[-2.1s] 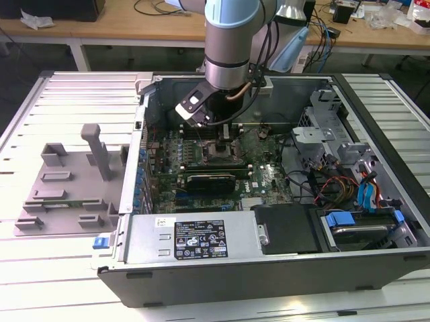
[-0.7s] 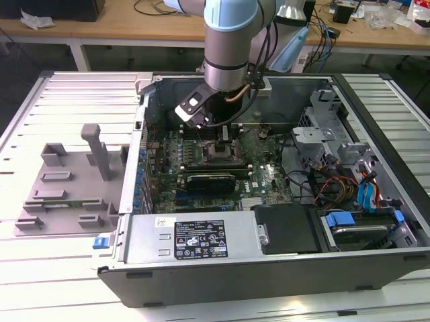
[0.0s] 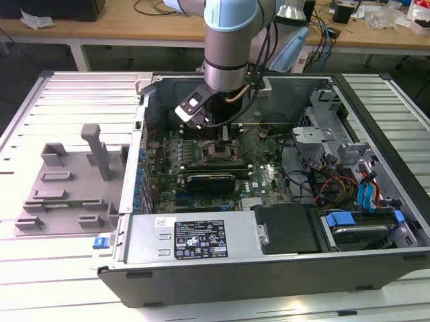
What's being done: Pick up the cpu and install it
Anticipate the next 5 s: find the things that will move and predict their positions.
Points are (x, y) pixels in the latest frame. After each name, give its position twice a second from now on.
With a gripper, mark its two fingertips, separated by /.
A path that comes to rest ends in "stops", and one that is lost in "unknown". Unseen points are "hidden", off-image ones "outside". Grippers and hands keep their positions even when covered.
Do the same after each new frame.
gripper: (220, 151)/(220, 151) (220, 149)/(220, 149) (220, 151)/(220, 151) (222, 152)/(222, 151) (222, 151)/(222, 151) (222, 148)/(222, 148) (223, 144)/(223, 144) (223, 144)/(223, 143) (223, 138)/(223, 138) stops

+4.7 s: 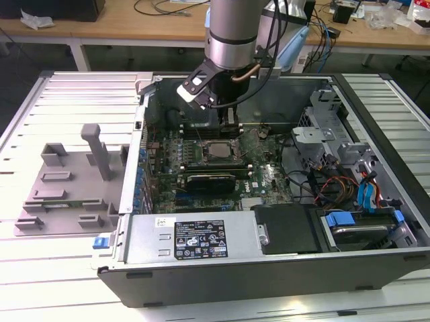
gripper: (223, 137)/(223, 137) (223, 137)/(223, 137) (224, 136)/(224, 136) (224, 136)/(224, 135) (224, 134)/(224, 134) (225, 133)/(225, 133) (233, 132)/(233, 131) (233, 130)/(233, 130) (235, 130)/(235, 130) (239, 130)/(239, 130) (243, 130)/(243, 129)

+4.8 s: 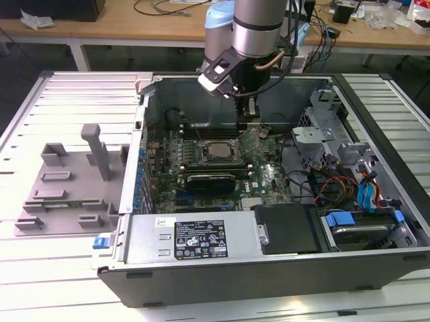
gripper: (241, 130)/(241, 130) (244, 130)/(244, 129) (249, 130)/(249, 129) (251, 129)/(251, 129) (255, 129)/(255, 129) (265, 130)/(265, 129) (266, 131)/(266, 131) (267, 136)/(267, 136) (266, 140)/(266, 139) (264, 140)/(264, 139) (262, 140)/(261, 139)

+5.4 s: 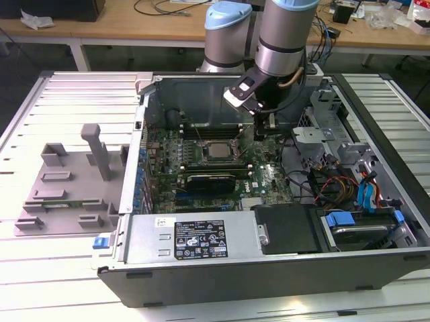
metal CPU socket load plate: (245, 141) (238, 140) (230, 143) (220, 149) stops
gripper: (256, 140)/(256, 140) (248, 140)/(248, 140) (242, 140)/(242, 140) (229, 140)/(229, 140) (222, 141)/(222, 141) stops

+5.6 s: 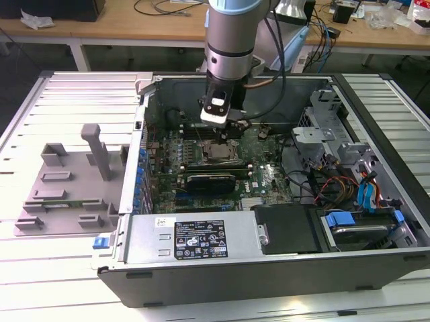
gripper: (221, 143)/(221, 143) (221, 143)/(220, 143) (220, 144)/(220, 144) (220, 144)/(220, 144) (220, 144)/(220, 144) (220, 145)/(220, 145) (220, 147)/(220, 147) (220, 148)/(220, 148) (218, 148)/(217, 148) (214, 148)/(214, 148) (212, 149)/(211, 149)

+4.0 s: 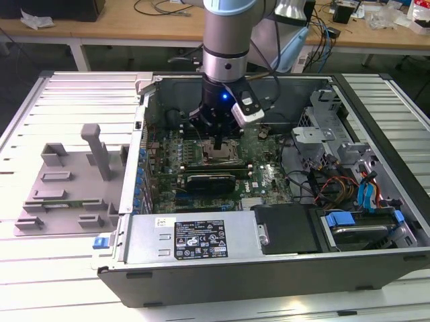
gripper: (218, 148)/(217, 148) (214, 148)/(214, 148) (212, 149)/(211, 149) (210, 150)/(209, 150) (210, 151)/(209, 151) (208, 151)/(208, 151) stops

